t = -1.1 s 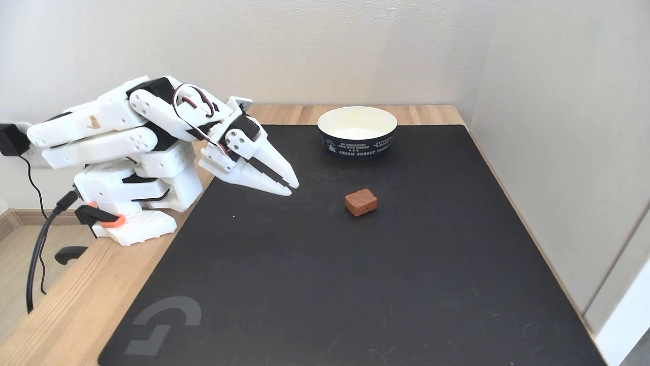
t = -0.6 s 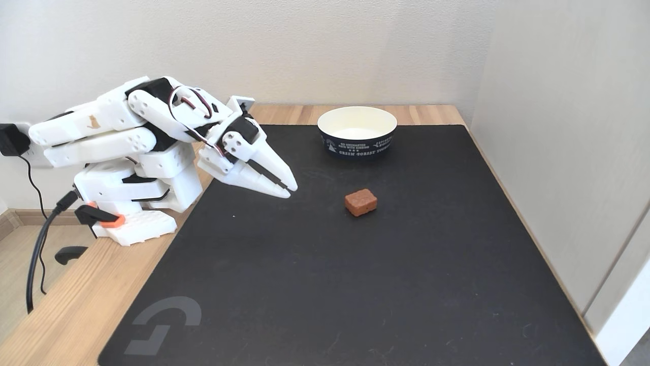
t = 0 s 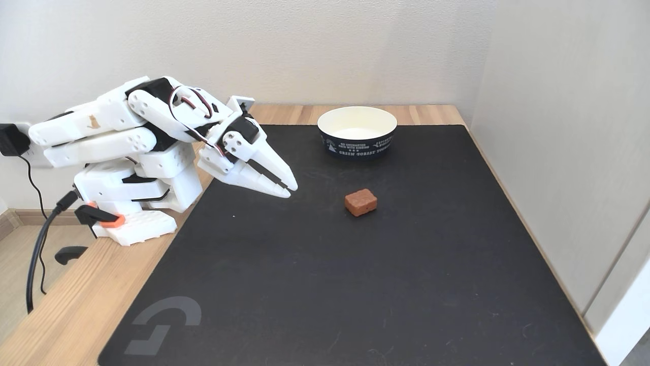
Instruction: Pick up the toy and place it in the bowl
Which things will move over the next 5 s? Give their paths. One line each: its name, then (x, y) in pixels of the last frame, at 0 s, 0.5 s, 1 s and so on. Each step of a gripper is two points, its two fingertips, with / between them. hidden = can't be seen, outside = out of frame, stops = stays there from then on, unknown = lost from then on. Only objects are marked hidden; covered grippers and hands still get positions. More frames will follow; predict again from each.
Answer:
small brown toy block: (361, 202) (361, 202) (361, 202) (361, 202) (361, 202) (361, 202) (361, 202) (361, 202) (361, 202) (368, 194) (386, 166)
gripper: (291, 195)/(291, 195) (291, 195)/(291, 195) (291, 195)/(291, 194) (291, 195)/(316, 167) (279, 149)/(307, 139) (331, 172)/(359, 188) (357, 195)/(382, 215) (346, 197)/(370, 218) (342, 199)/(366, 221) (342, 198)/(345, 201) (383, 169)/(386, 170)

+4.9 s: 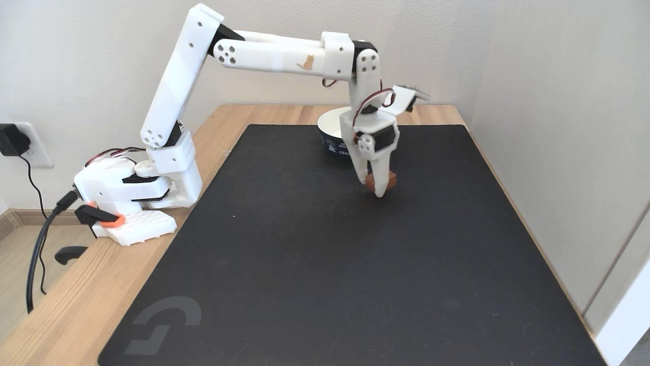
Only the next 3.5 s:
small brown toy block: (381, 181) (402, 98) (366, 114) (368, 127) (369, 135) stops
gripper: (370, 183)/(373, 185) (390, 102)/(394, 101) (356, 124)/(363, 125) (379, 105)/(380, 105) (344, 144)/(344, 143) (300, 186)/(301, 185) (292, 192)/(293, 192) (293, 192)/(293, 191)

